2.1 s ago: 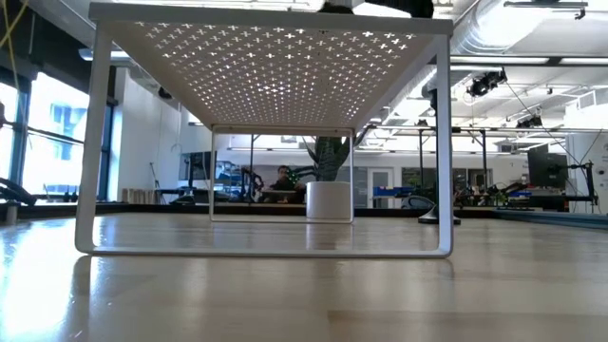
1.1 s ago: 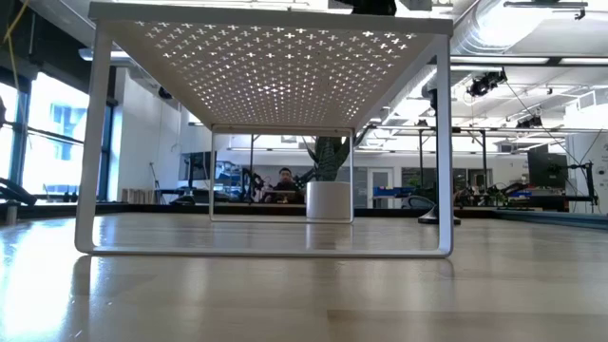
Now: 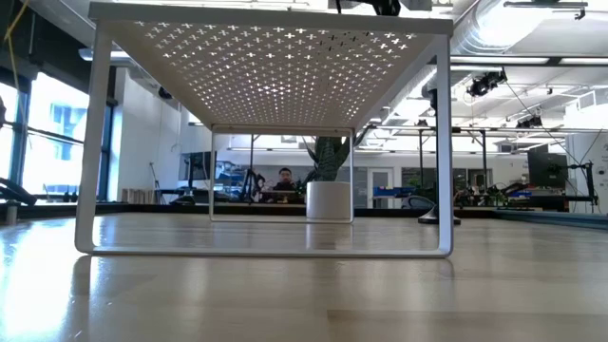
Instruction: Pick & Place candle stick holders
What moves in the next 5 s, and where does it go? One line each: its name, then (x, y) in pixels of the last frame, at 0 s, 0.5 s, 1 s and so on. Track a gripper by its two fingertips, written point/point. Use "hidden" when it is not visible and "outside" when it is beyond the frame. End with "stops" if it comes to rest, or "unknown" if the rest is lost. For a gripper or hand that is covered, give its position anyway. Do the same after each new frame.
short black candlestick holder: (340, 11) (340, 11) (339, 12) (340, 13) (341, 12) (352, 7) (368, 0) hidden (384, 4) (350, 21) (325, 43)
robot's right gripper: outside outside outside outside outside outside outside outside outside (345, 13)/(345, 13) (330, 40)/(330, 40)

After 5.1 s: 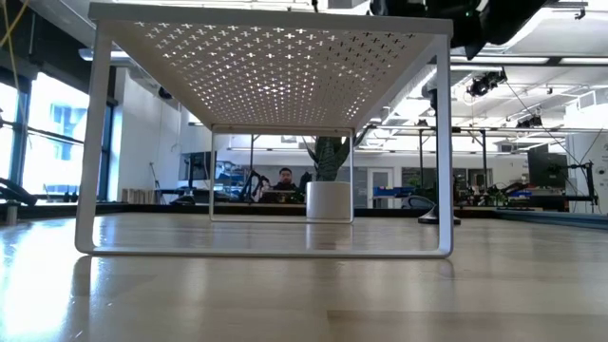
short black candlestick holder: (322, 46) (319, 52) (318, 53) (318, 53) (318, 53) hidden (334, 55) stops
robot's right gripper: (327, 45)/(327, 46) (323, 56)/(323, 57) (323, 58)/(323, 59) (324, 60)/(324, 61) (324, 60)/(324, 61) (324, 56)/(324, 66) (323, 49)/(324, 67) (337, 37)/(337, 57) outside/(374, 20) (464, 9)/(457, 41) (445, 111)/(456, 121)

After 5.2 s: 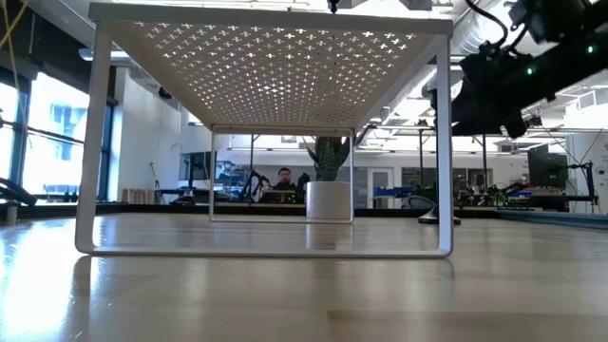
tall black candlestick holder: (439, 159) (439, 159) (439, 159) (439, 159) (439, 159) (438, 158) (427, 127) (426, 46) (428, 0) (405, 0) (373, 1)
robot's right gripper: (434, 122)/(445, 134) (441, 138)/(454, 145) (435, 134)/(446, 142) (425, 136)/(436, 144) (420, 143)/(432, 151) (422, 143)/(429, 147) (416, 131)/(416, 131) (402, 32)/(402, 32) outside outside outside

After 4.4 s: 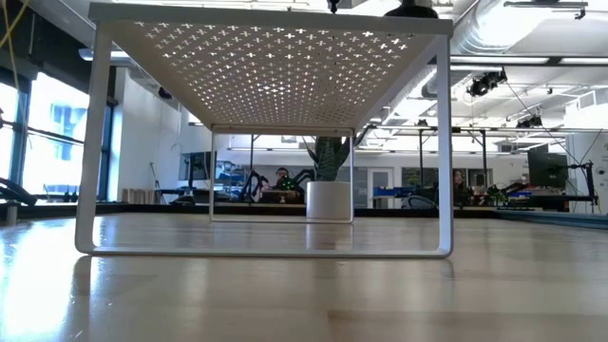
tall black candlestick holder: (412, 0) (375, 0) (364, 4) (353, 9) (342, 13) (340, 18) (339, 22) (341, 25) stops

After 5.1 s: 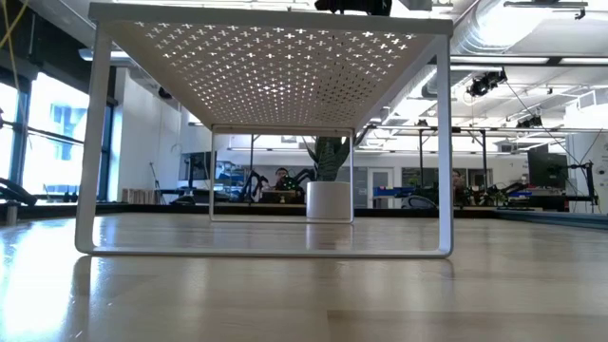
robot's right gripper: outside outside outside outside outside/(344, 2) outside/(361, 11) (409, 1)/(411, 23) (416, 16)/(419, 32) (418, 21)/(421, 35) (407, 6)/(408, 22) outside/(418, 11)

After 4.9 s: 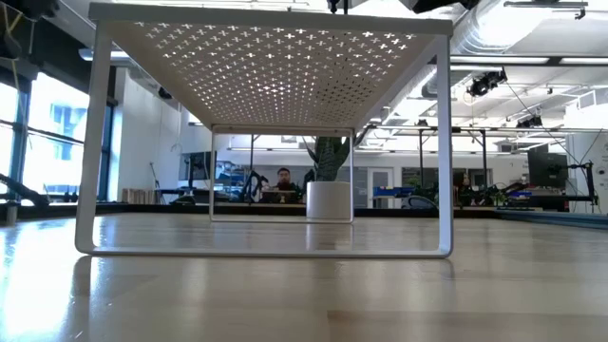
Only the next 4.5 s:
robot's right gripper: outside/(417, 13) outside/(420, 10) outside/(423, 13) outside/(424, 14) outside/(424, 15) outside/(425, 14) outside/(425, 13) (428, 0)/(427, 16) outside/(432, 16) outside/(438, 8)

